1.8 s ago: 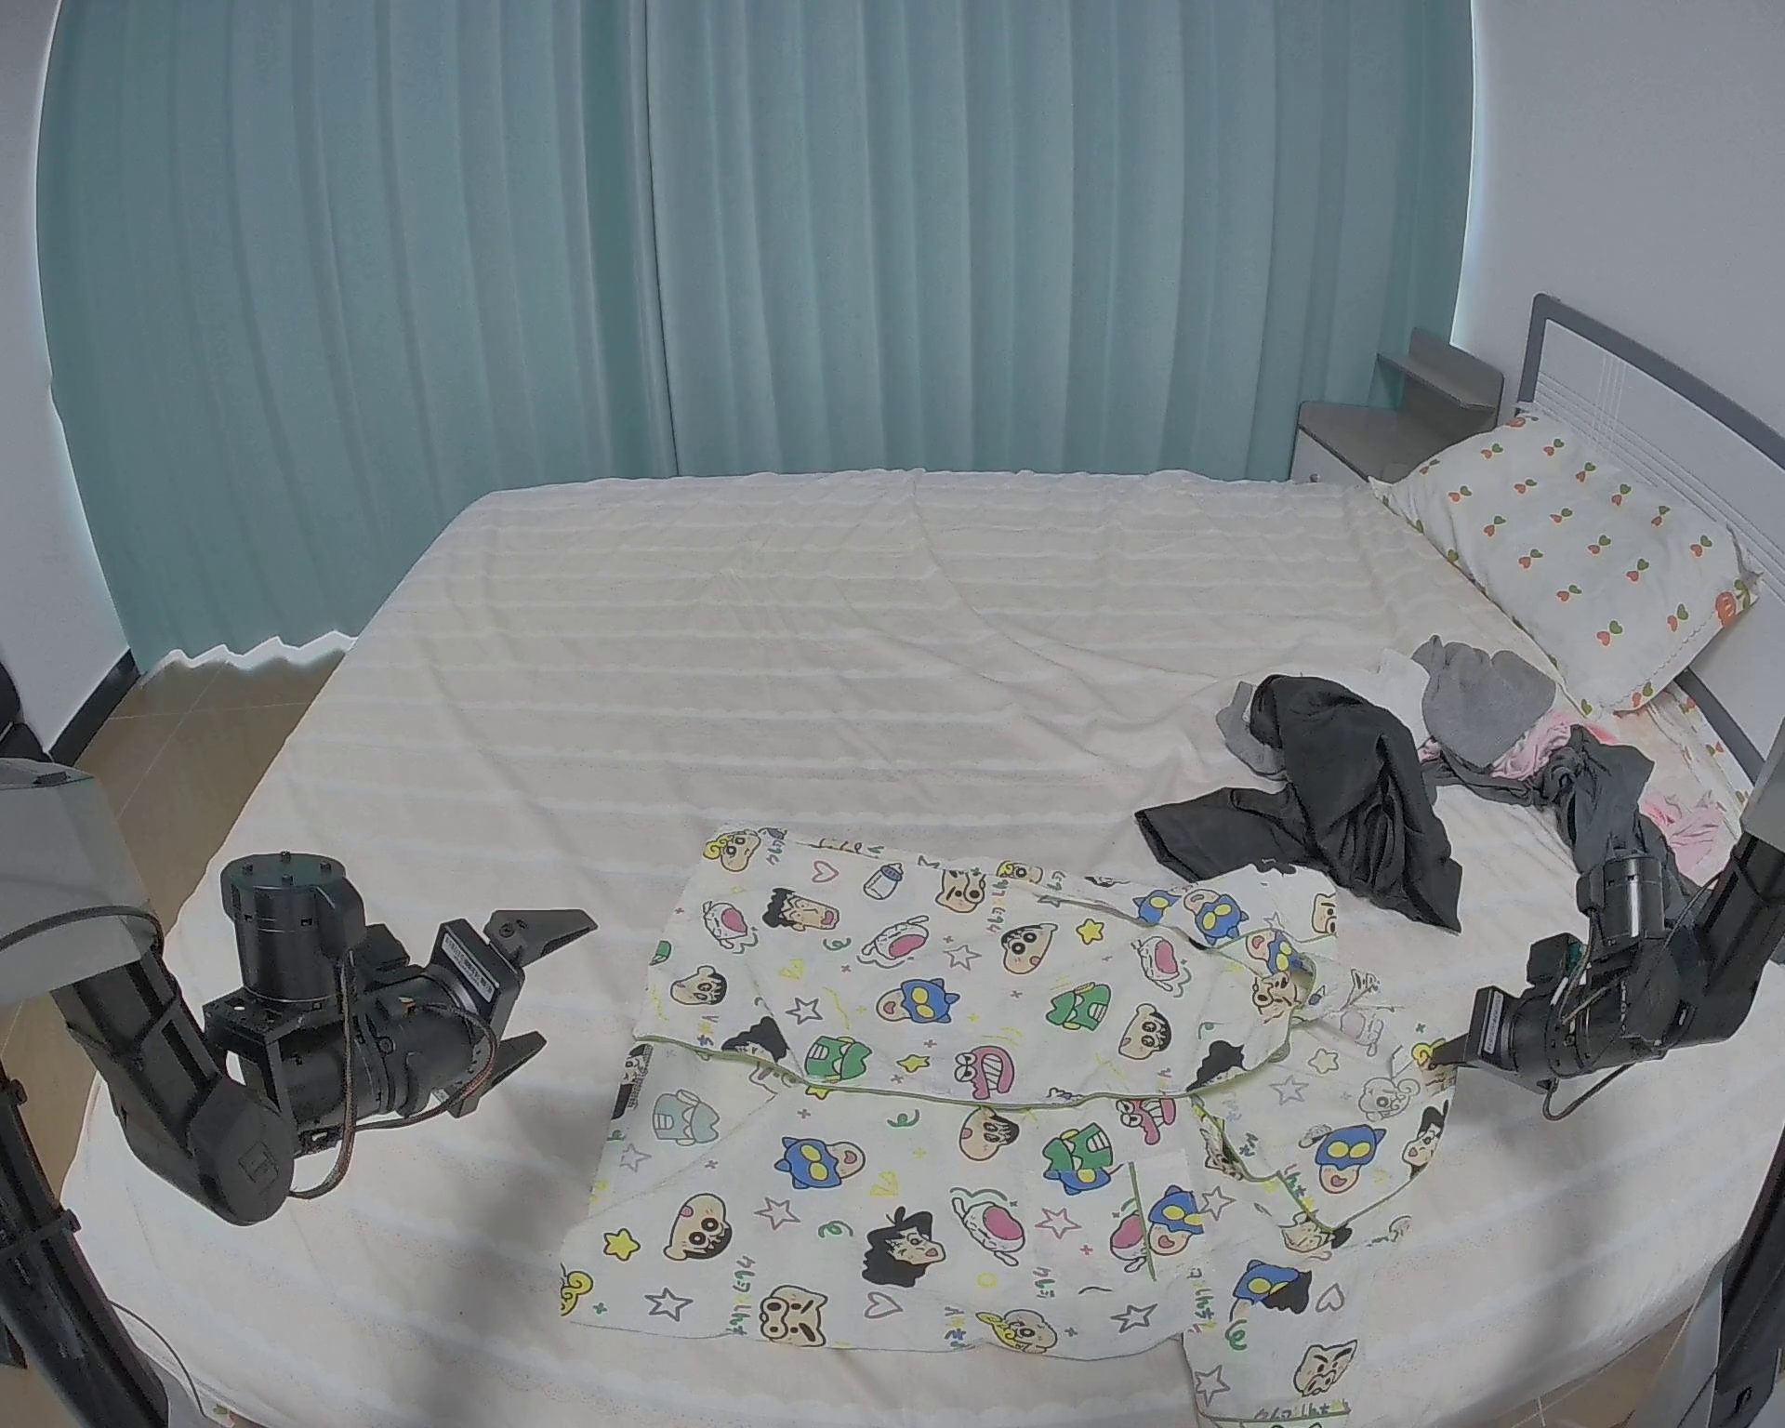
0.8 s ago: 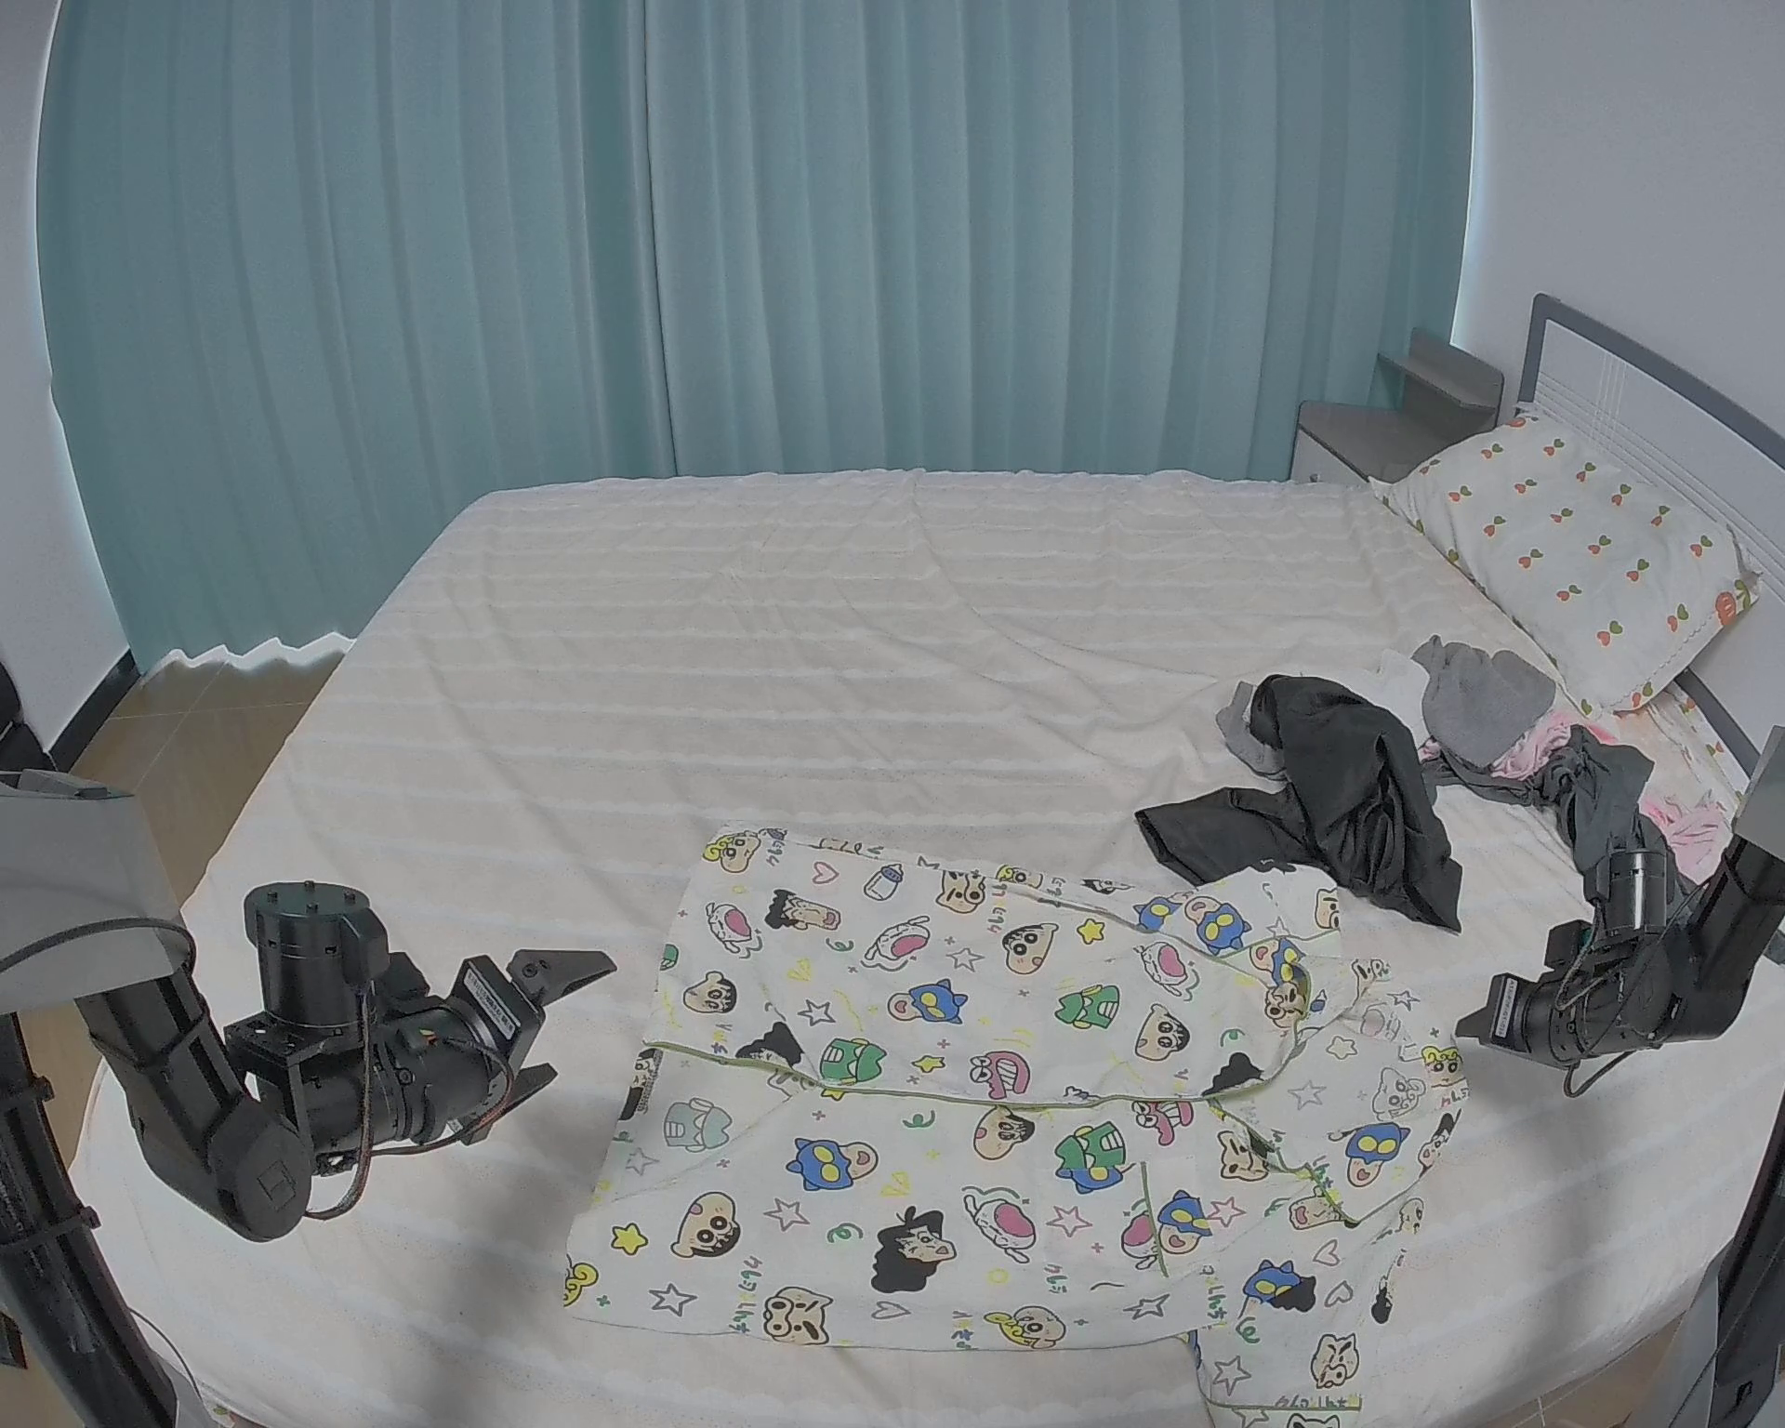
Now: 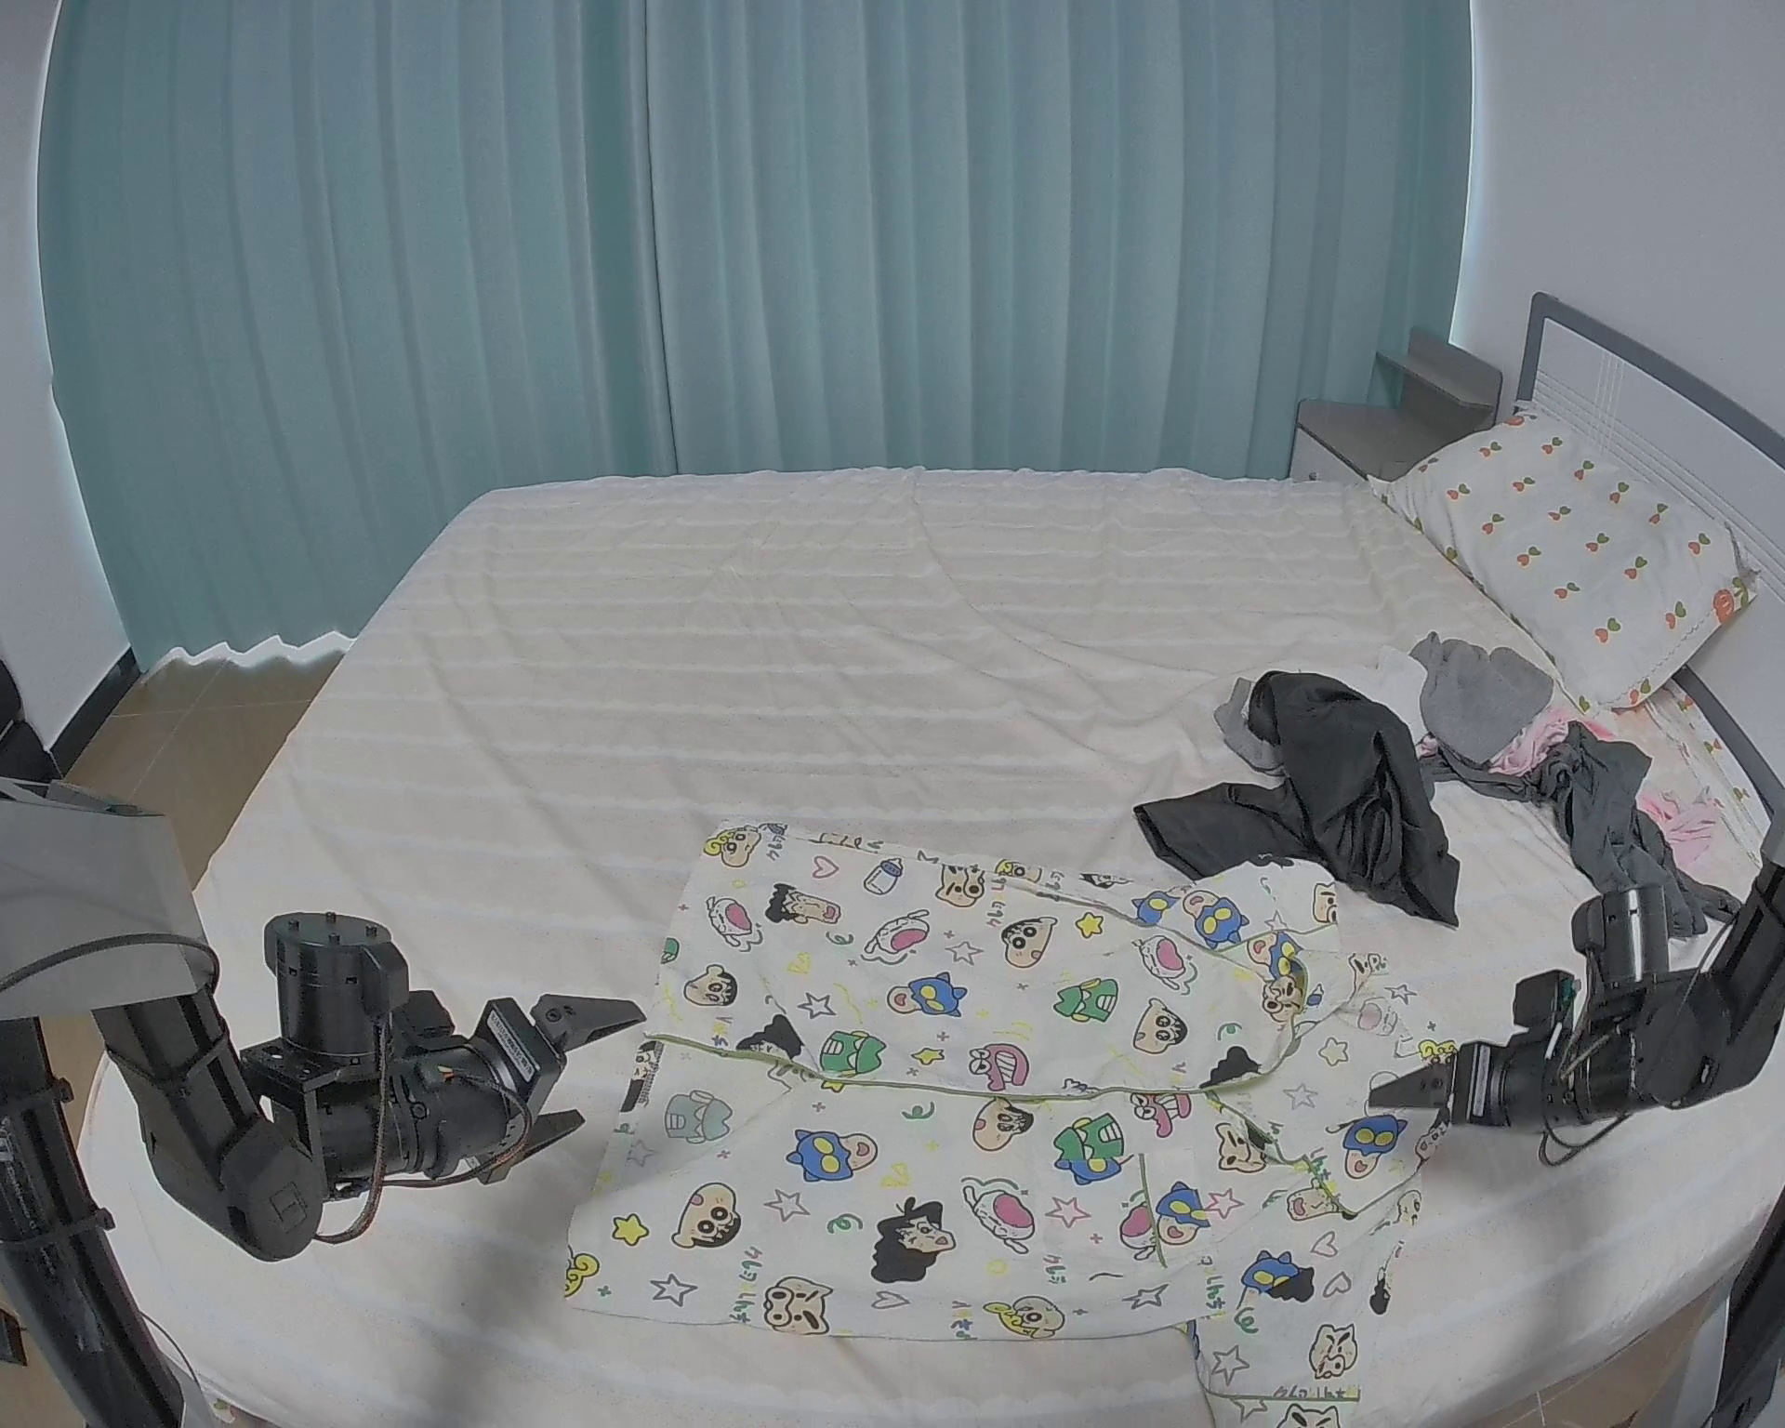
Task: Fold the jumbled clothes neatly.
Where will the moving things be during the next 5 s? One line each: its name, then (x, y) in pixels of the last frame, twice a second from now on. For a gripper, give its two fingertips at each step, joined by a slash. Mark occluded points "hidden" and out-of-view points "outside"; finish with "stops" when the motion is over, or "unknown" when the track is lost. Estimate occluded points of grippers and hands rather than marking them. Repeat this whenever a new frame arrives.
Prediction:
white cartoon-print pajama shirt: (1026, 1104) (1023, 1049) (1021, 1015) (1021, 1015) (1021, 1015) (1026, 1018) (1033, 1021) (1038, 1024) stops
robot's left gripper: (580, 1118)/(638, 1020) (589, 1129)/(647, 1032) (589, 1126)/(648, 1031) (590, 1128)/(648, 1034) (589, 1130)/(648, 1036) (584, 1140)/(652, 1057) (585, 1157)/(657, 1081) (586, 1197)/(694, 1164) (607, 1179)/(722, 1150) (653, 1173)/(659, 1171) (629, 1206)/(636, 1205)
robot's right gripper: (1368, 1116)/(1449, 1129) (1336, 1195)/(1419, 1186) (1280, 1231)/(1372, 1203) (1273, 1276)/(1353, 1248) (1324, 1261)/(1327, 1260) (1361, 1269)/(1363, 1268) (1376, 1292)/(1379, 1290) (1377, 1306)/(1379, 1304) (1376, 1305)/(1379, 1303) (1375, 1306)/(1378, 1304) (1379, 1322)/(1382, 1320)

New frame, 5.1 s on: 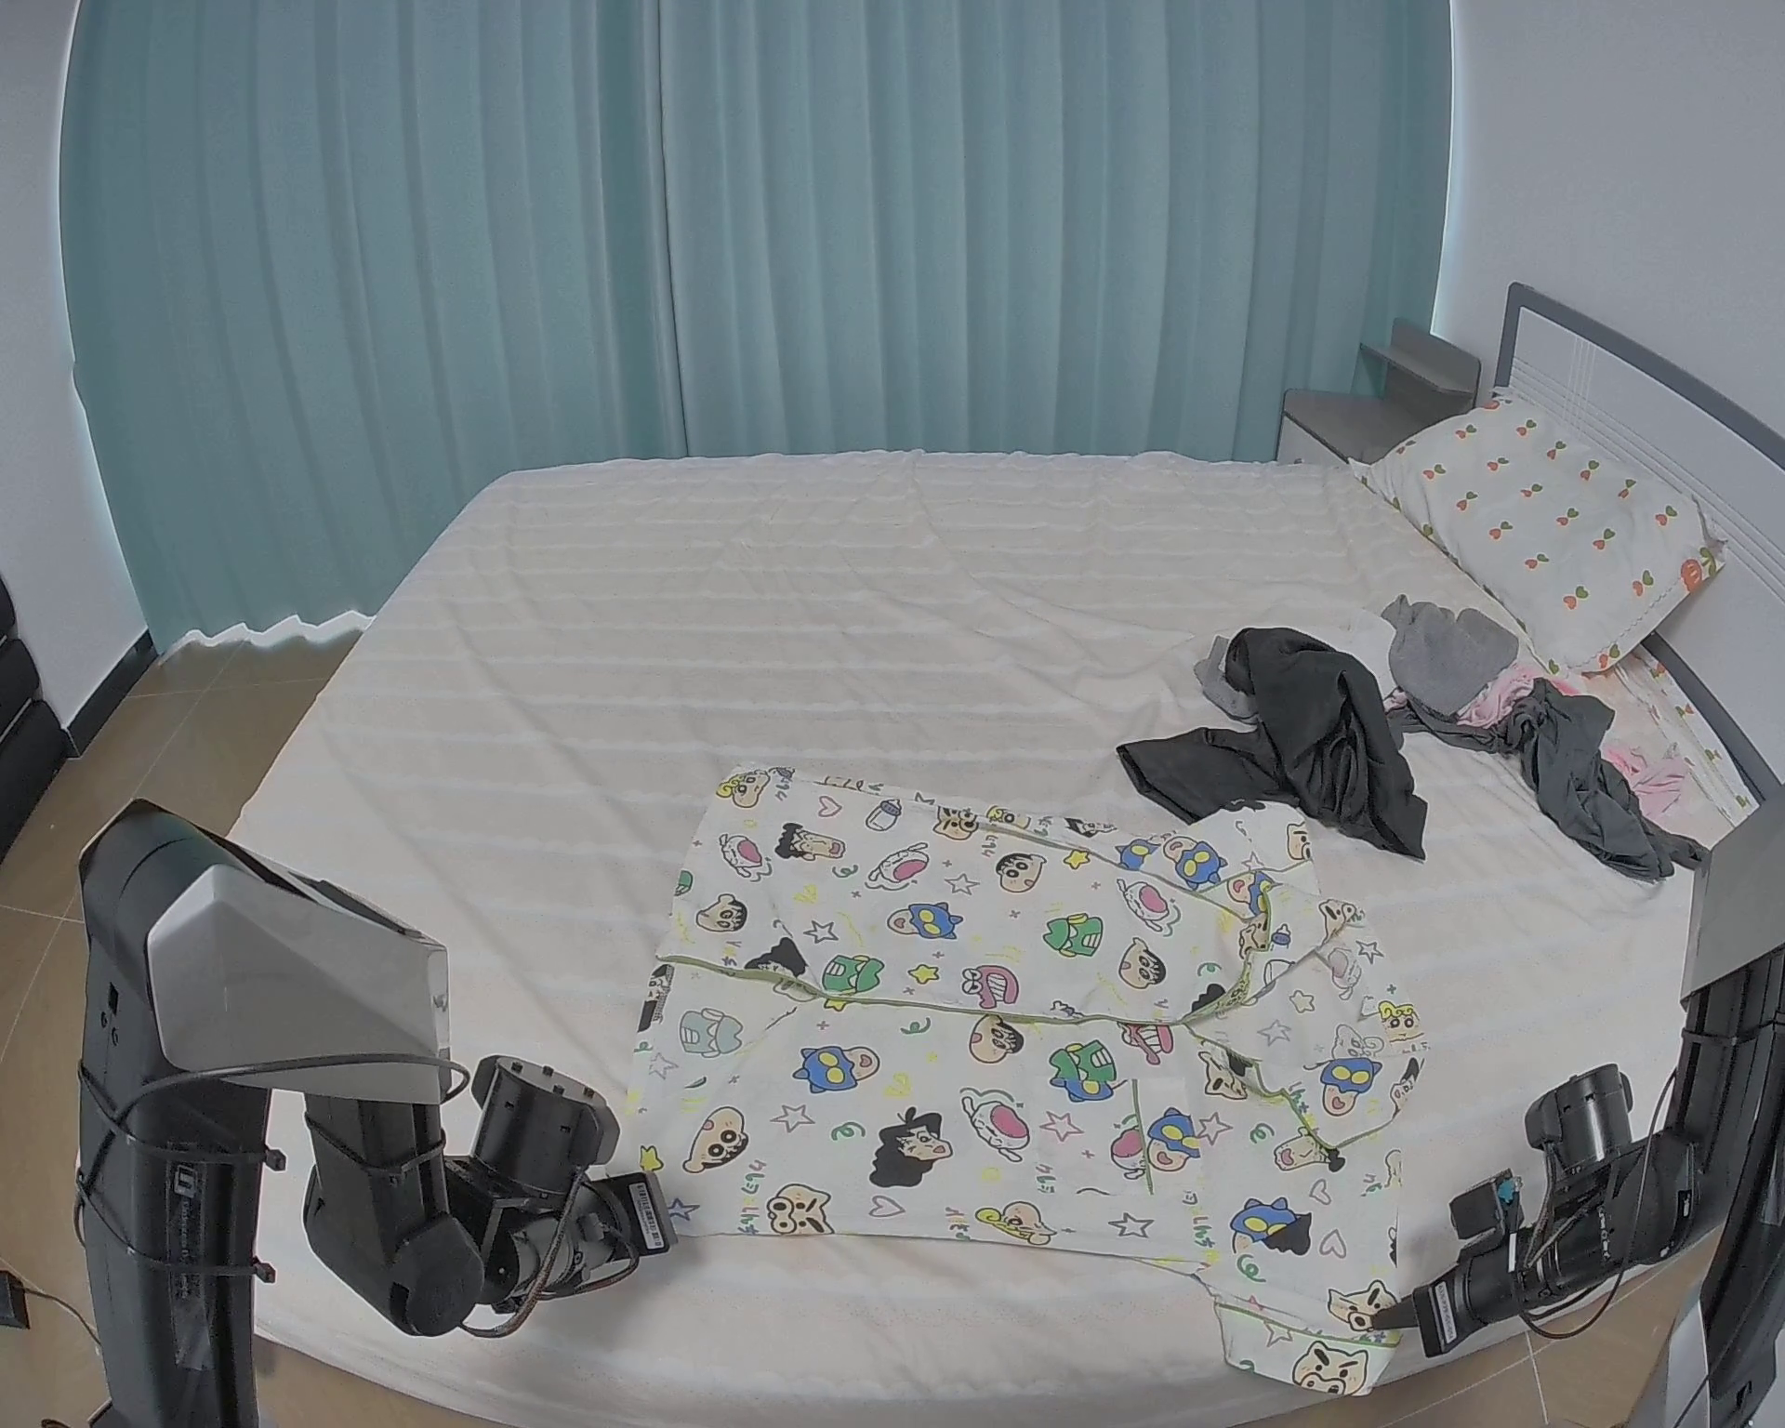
white cartoon-print pajama shirt: (1032, 1038) (1024, 1063) (1015, 1085) (1011, 1083) (1010, 1082) (1011, 1111) (1012, 1140) stops
robot's left gripper: (625, 1209)/(632, 1208) (606, 1243)/(613, 1242) (589, 1273)/(596, 1272) (566, 1267)/(685, 1253) (577, 1161)/(640, 1078) (575, 1098)/(610, 995) (581, 1107)/(619, 1005) stops
robot's right gripper: (1380, 1323)/(1383, 1321) (1386, 1339)/(1389, 1337) (1392, 1346)/(1396, 1344) (1355, 1342)/(1439, 1286) (1317, 996)/(1383, 1037) (1201, 845)/(1264, 912) (1174, 936)/(1247, 997) (1194, 902)/(1268, 964) (1198, 773)/(1266, 832) (1223, 780)/(1289, 835) (1201, 855)/(1272, 908)

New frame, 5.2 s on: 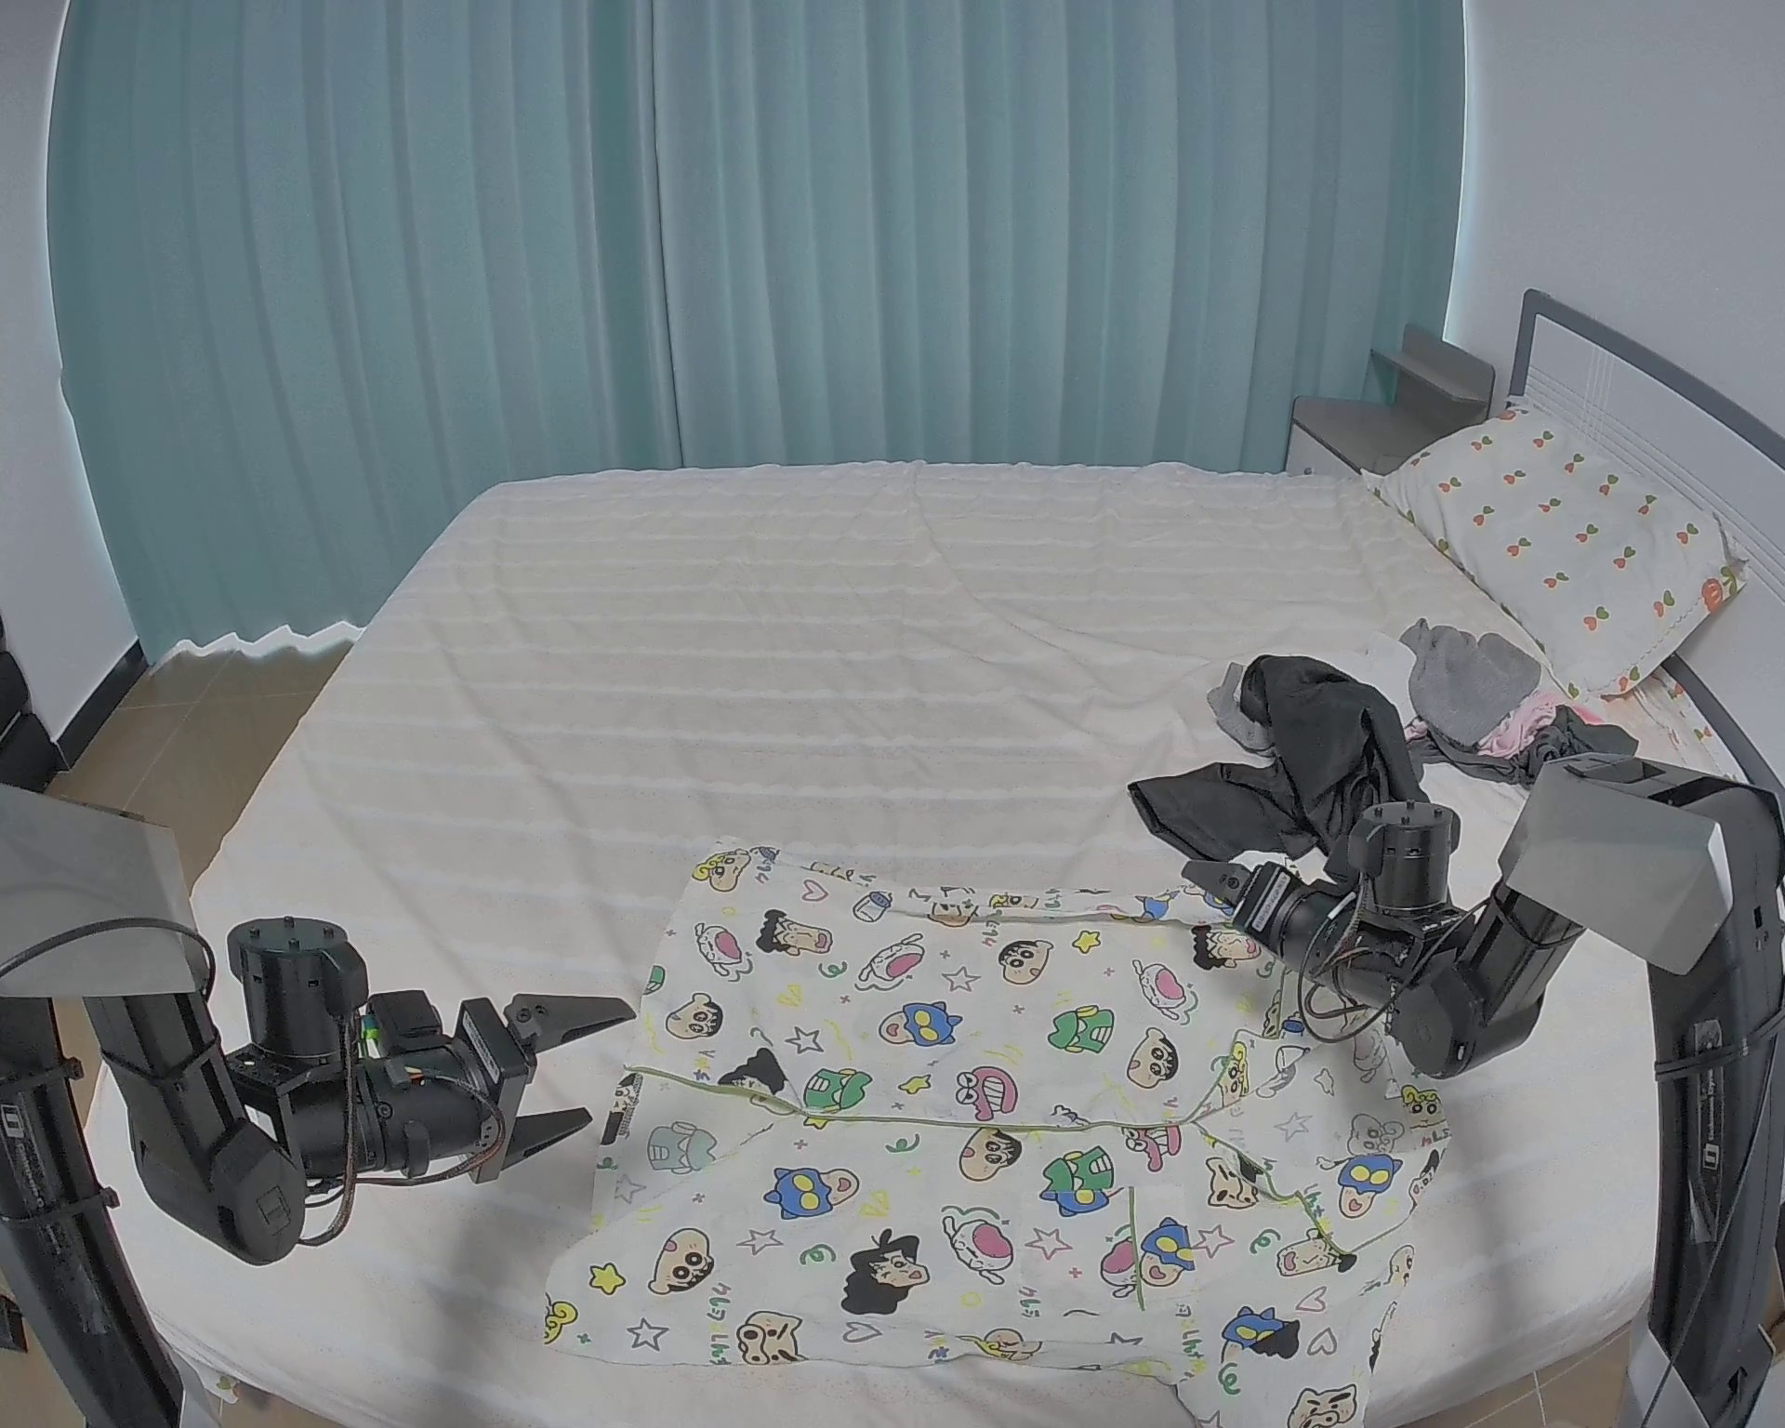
robot's right gripper: (1188, 873)/(1260, 925) (1186, 854)/(1257, 907) (1193, 734)/(1254, 787) (1223, 754)/(1281, 809) (1173, 801)/(1236, 854) (1153, 798)/(1215, 849) (1142, 708)/(1191, 768) (1214, 774)/(1276, 828) (1307, 884)/(1364, 921) (1292, 923)/(1350, 956) (1311, 945)/(1317, 949)

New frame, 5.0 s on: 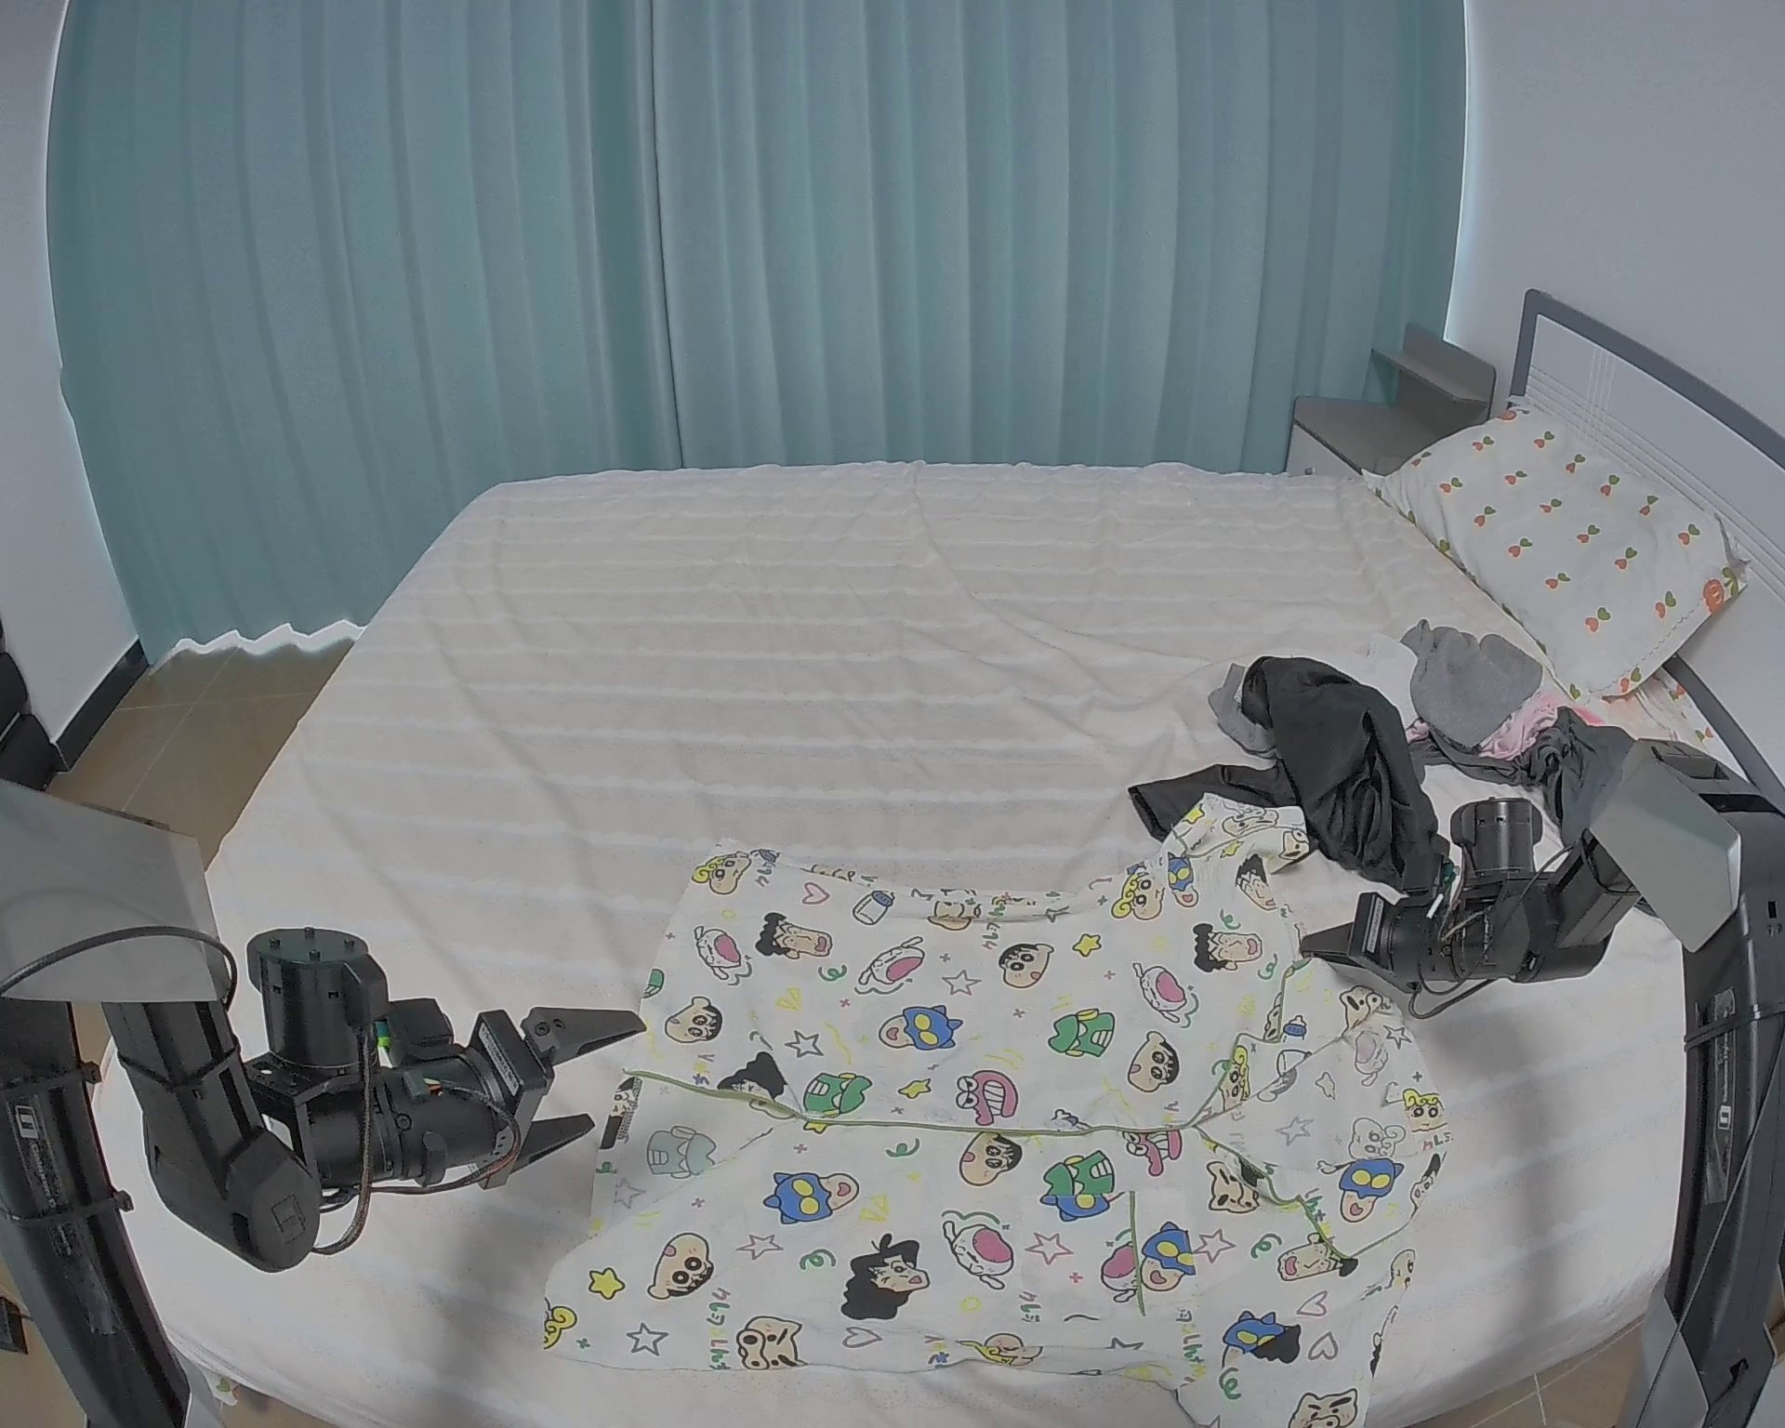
robot's left gripper: (589, 1120)/(637, 1027) (589, 1120)/(637, 1027) (589, 1120)/(638, 1028) (590, 1121)/(639, 1028) (590, 1122)/(639, 1030) (590, 1122)/(639, 1029) (592, 1123)/(642, 1031) (572, 1158)/(652, 1090) (534, 1258)/(653, 1224) (545, 1293)/(668, 1259) (608, 1257)/(614, 1256)
robot's right gripper: (1311, 945)/(1317, 949) (1308, 948)/(1312, 951) (1272, 937)/(1323, 968) (1294, 962)/(1297, 963) (1327, 974)/(1331, 976) (1338, 992)/(1342, 994) (1316, 916)/(1389, 956) (1322, 915)/(1396, 962) (1287, 982)/(1357, 1027) (1281, 1004)/(1351, 1049) (1274, 1015)/(1345, 1059)

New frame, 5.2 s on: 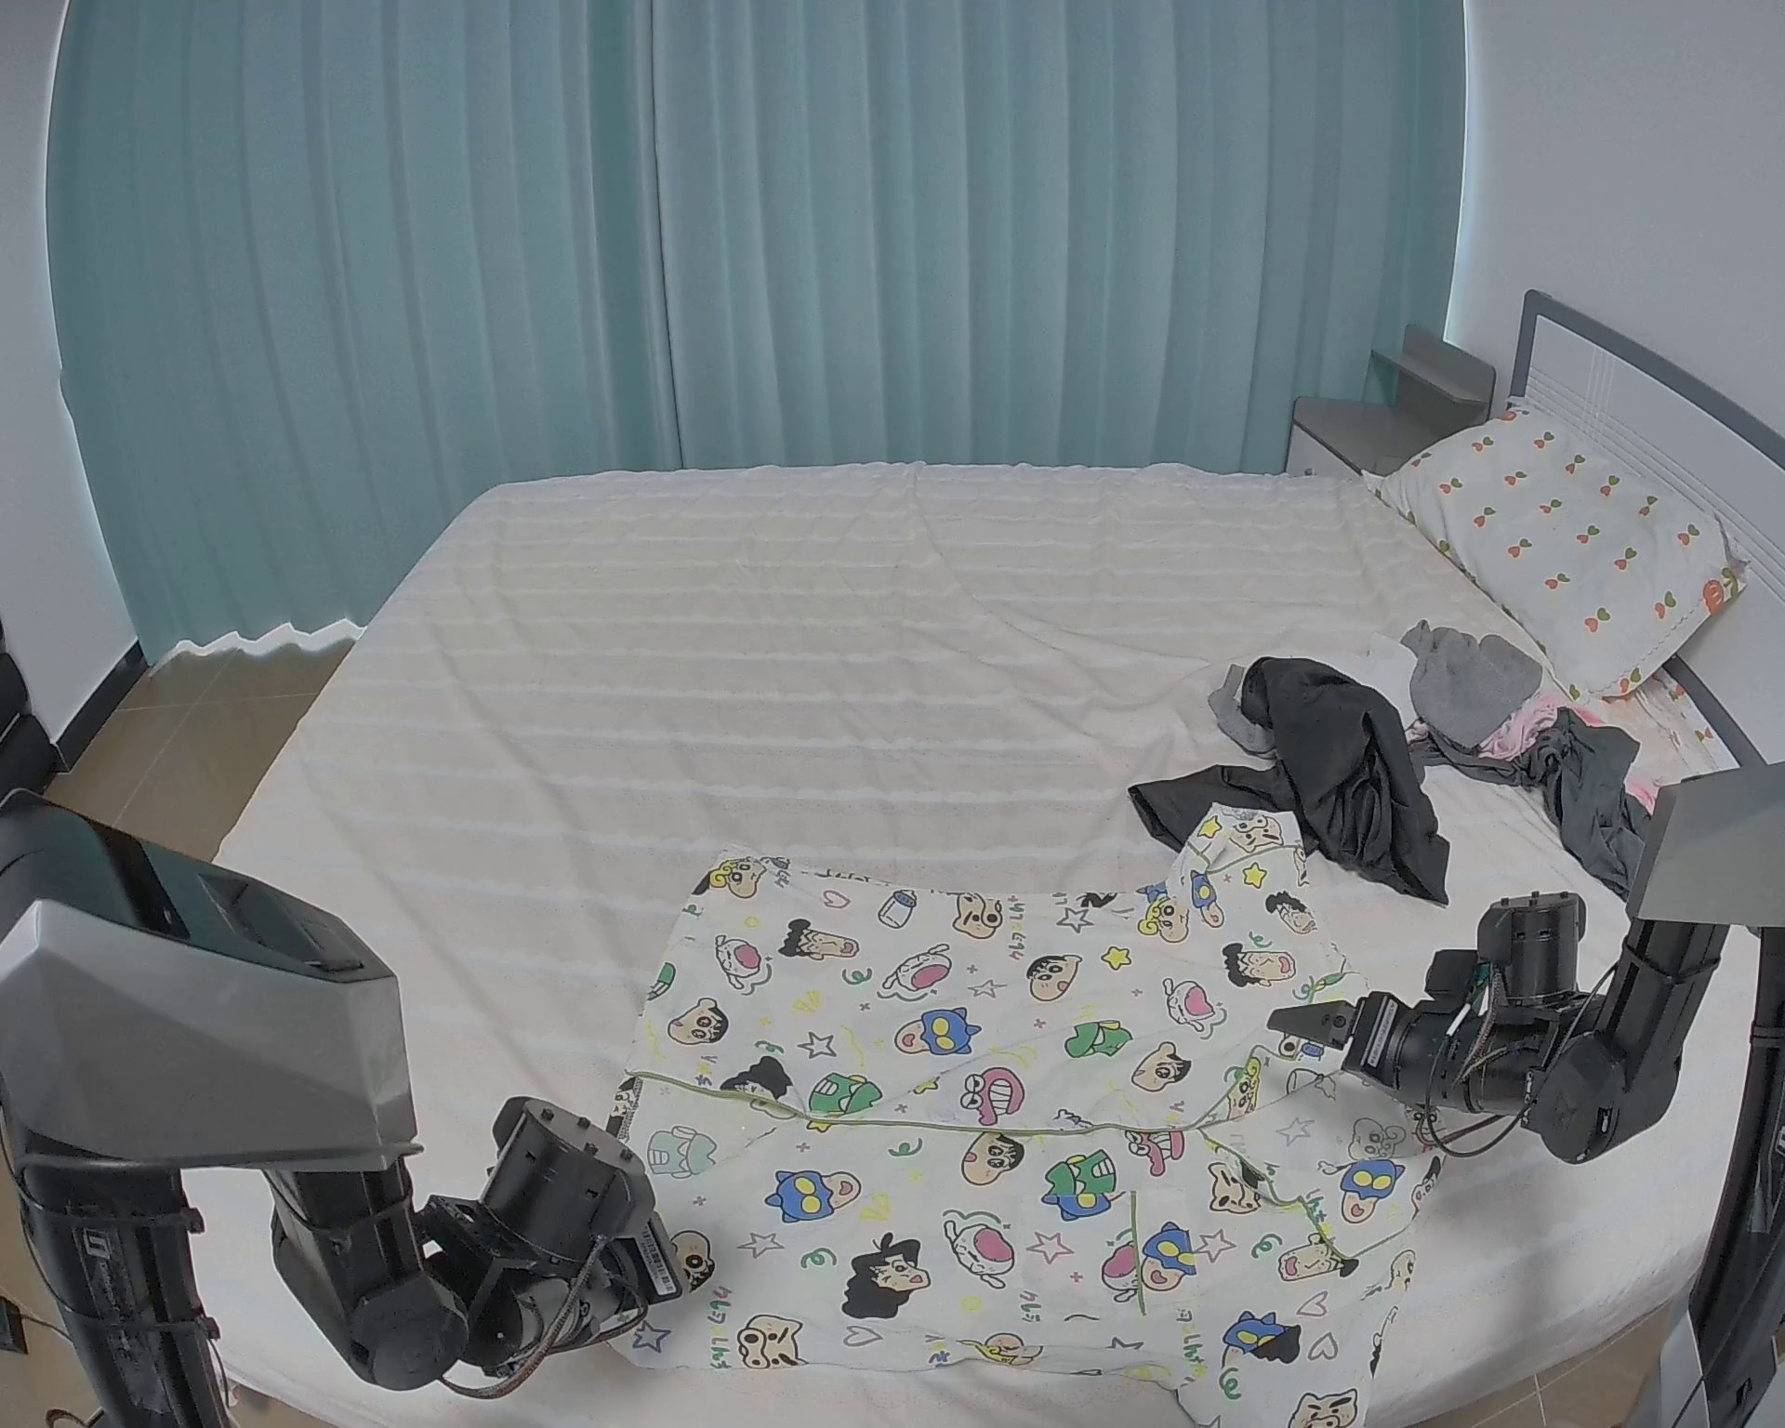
robot's left gripper: (642, 1255)/(648, 1253) (712, 1360)/(718, 1361) (711, 1402)/(717, 1404) (666, 1352)/(801, 1372) (537, 1241)/(653, 1211) (508, 1257)/(629, 1238) (498, 1176)/(614, 1143) (545, 1253)/(661, 1216) (594, 1270)/(713, 1221) (690, 1284)/(823, 1249) (660, 1268)/(791, 1230)
robot's right gripper: (1274, 1019)/(1345, 1062) (1272, 1025)/(1343, 1068) (1266, 1034)/(1339, 1076) (1266, 1039)/(1338, 1079) stops

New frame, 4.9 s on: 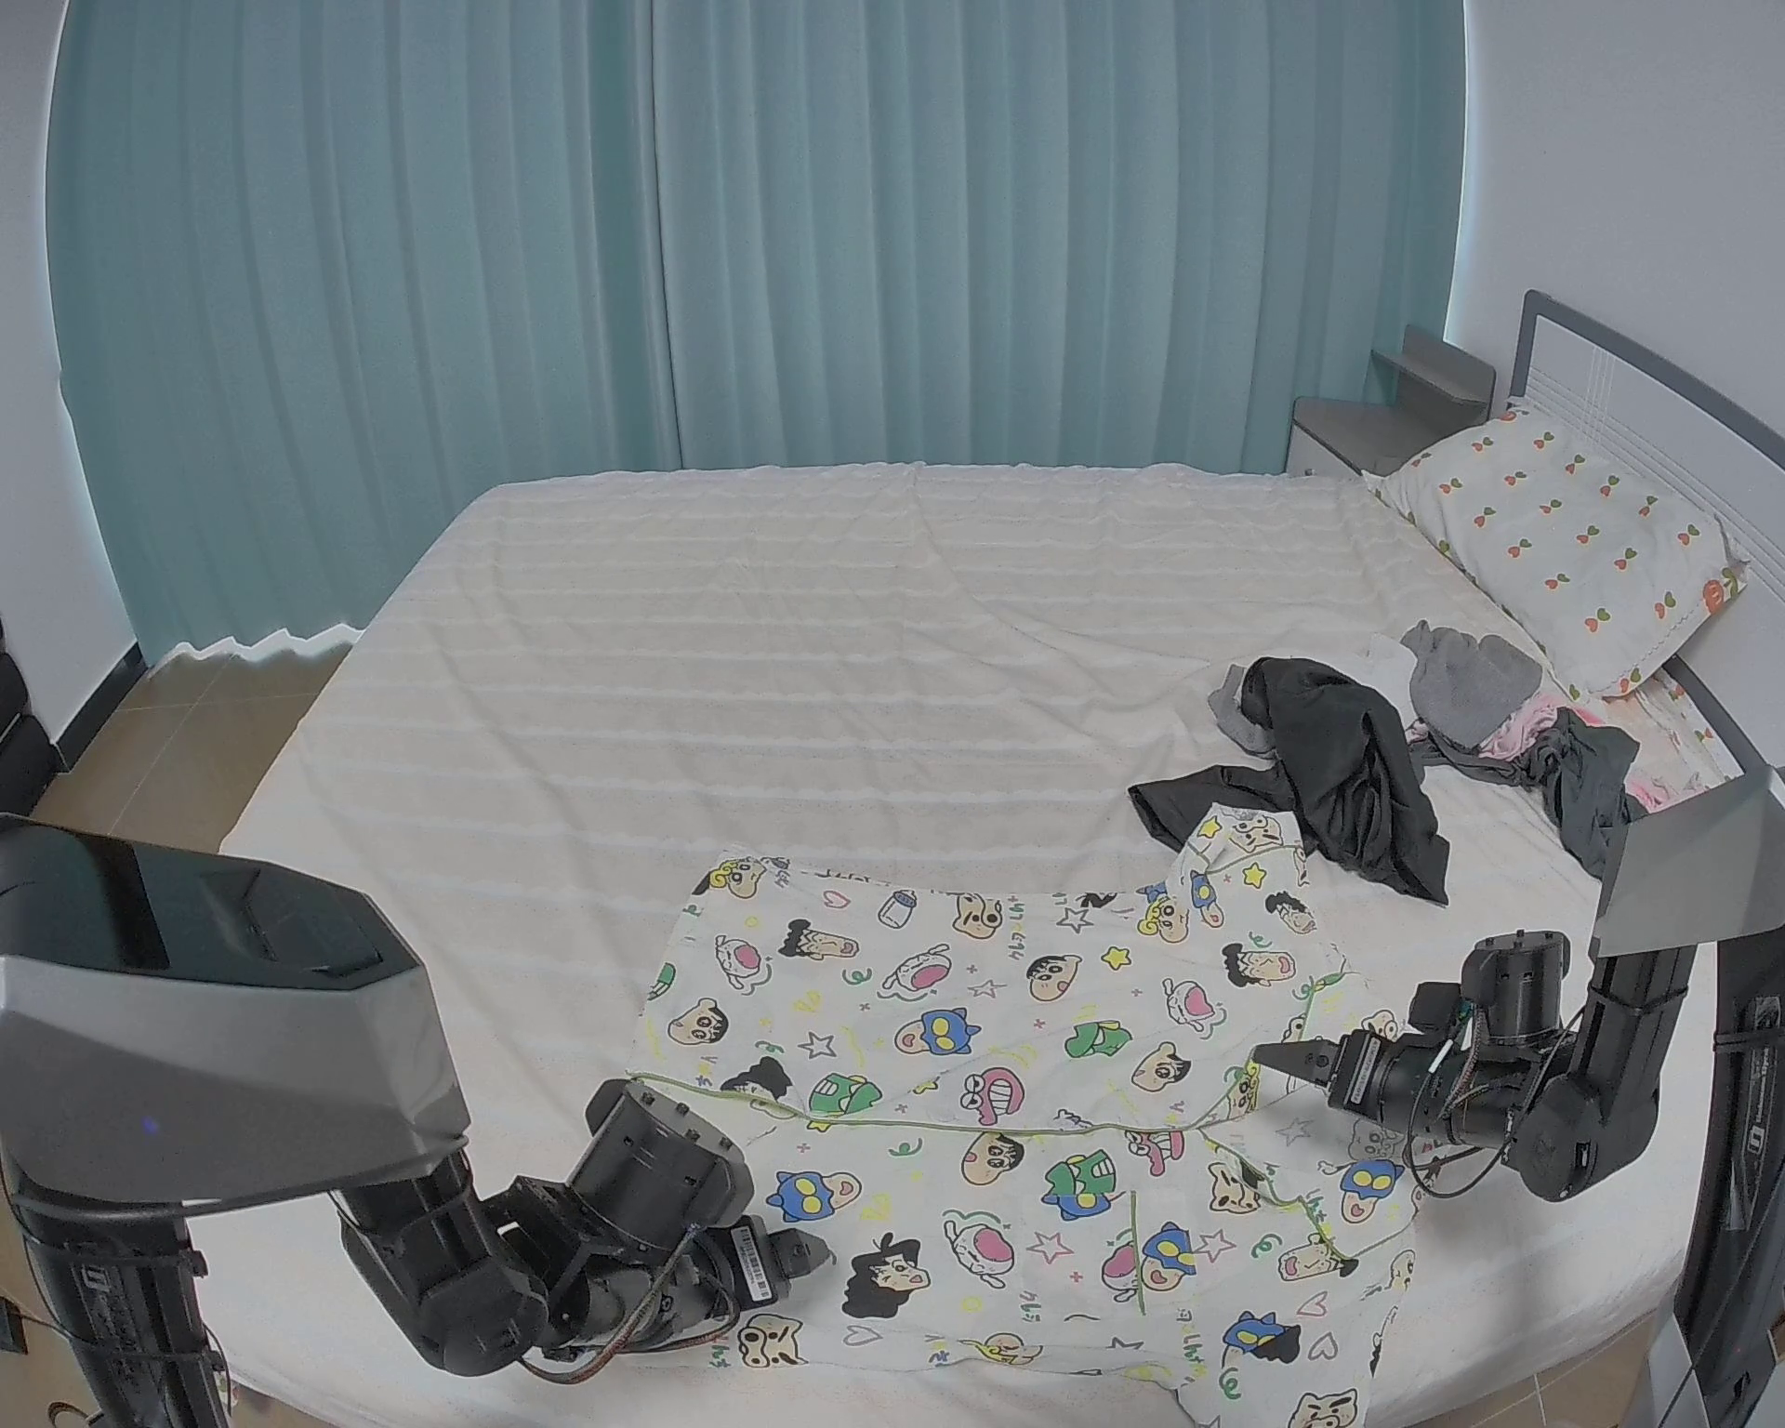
robot's left gripper: (672, 1280)/(806, 1245) (641, 1260)/(760, 1198) (624, 1251)/(731, 1175) (636, 1207)/(649, 1196) (633, 1162)/(637, 1158) (690, 1221)/(695, 1219) (763, 1328)/(768, 1329) (732, 1367)/(802, 1387) (685, 1339)/(820, 1346) (670, 1282)/(792, 1247) (679, 1299)/(797, 1256)

